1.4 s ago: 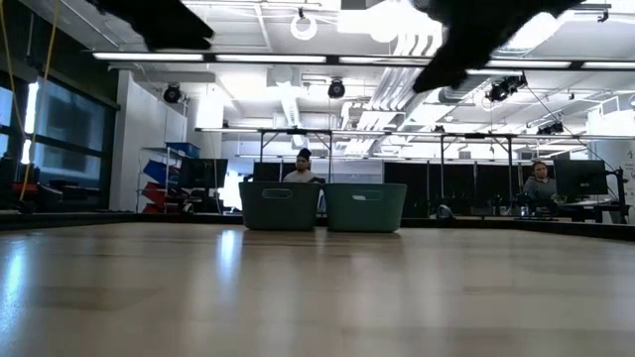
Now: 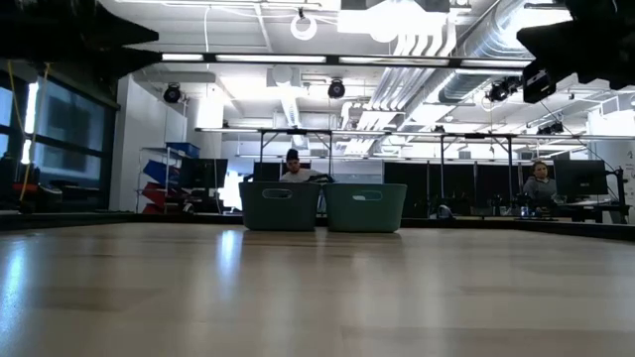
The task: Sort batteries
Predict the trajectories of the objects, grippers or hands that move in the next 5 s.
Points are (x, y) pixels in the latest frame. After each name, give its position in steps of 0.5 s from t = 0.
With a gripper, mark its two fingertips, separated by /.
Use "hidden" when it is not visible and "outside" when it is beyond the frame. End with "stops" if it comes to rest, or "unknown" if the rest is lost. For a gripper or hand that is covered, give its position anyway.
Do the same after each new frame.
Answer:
robot's left gripper: (163, 57)/(160, 39) (172, 98)/(167, 85) stops
robot's right gripper: (519, 33)/(519, 33) (527, 43)/(527, 43) (517, 71)/(517, 71) (517, 77)/(517, 77) stops

